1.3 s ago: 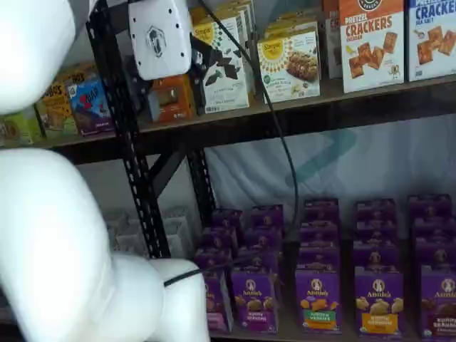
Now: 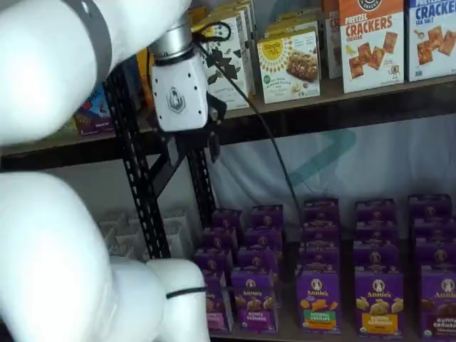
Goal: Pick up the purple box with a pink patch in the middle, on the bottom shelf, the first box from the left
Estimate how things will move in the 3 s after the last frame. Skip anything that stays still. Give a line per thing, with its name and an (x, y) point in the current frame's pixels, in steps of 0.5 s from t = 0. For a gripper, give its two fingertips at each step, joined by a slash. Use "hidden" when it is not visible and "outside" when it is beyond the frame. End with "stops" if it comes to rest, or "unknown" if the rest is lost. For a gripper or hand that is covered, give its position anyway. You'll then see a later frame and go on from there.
gripper: (175, 159)/(213, 157) (186, 191)/(221, 189) (192, 223)/(225, 221) (196, 241)/(226, 241) (200, 252)/(228, 251) (202, 262)/(229, 261) (206, 274)/(231, 272)

